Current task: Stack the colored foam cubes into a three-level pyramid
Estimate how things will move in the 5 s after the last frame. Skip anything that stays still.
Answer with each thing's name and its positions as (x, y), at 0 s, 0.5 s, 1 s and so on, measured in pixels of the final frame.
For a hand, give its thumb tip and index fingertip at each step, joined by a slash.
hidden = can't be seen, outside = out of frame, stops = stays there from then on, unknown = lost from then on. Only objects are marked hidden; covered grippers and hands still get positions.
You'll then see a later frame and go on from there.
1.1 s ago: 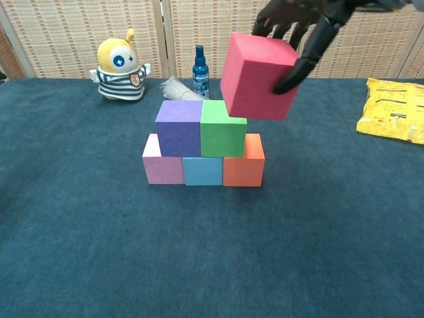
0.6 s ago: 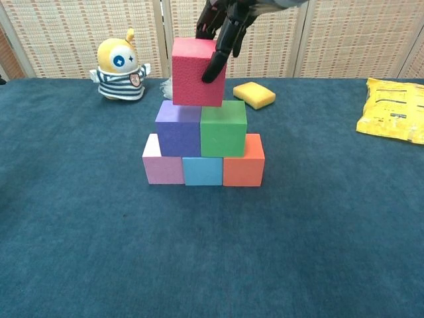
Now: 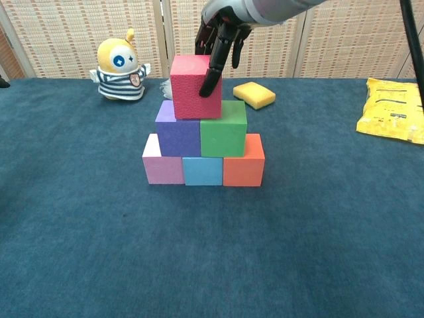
left robot hand: outside outside outside outside outside outside (29, 159)/(55, 121) (90, 179)/(106, 157) (115, 188)/(129, 162) (131, 192)/(143, 164) (133, 192)/(144, 164)
right robot hand: (203, 95)/(198, 60) (197, 95)/(193, 58) (199, 99)/(196, 62) (200, 100)/(194, 62) (204, 99)/(193, 56) (226, 94)/(212, 45) (289, 102)/(271, 54) (288, 141)/(271, 94) (272, 149)/(259, 104) (261, 153)/(249, 107) (261, 154)/(249, 108)

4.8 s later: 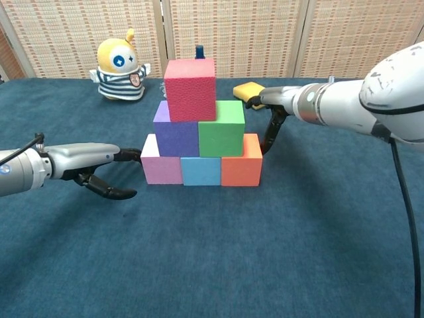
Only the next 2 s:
left robot hand: (136, 193)/(146, 164) (129, 191)/(142, 163) (87, 173)/(106, 138) (30, 148)/(54, 99) outside
right robot hand: (259, 154)/(247, 107) (263, 155)/(251, 109) (294, 137)/(279, 86) (336, 111)/(319, 51) outside

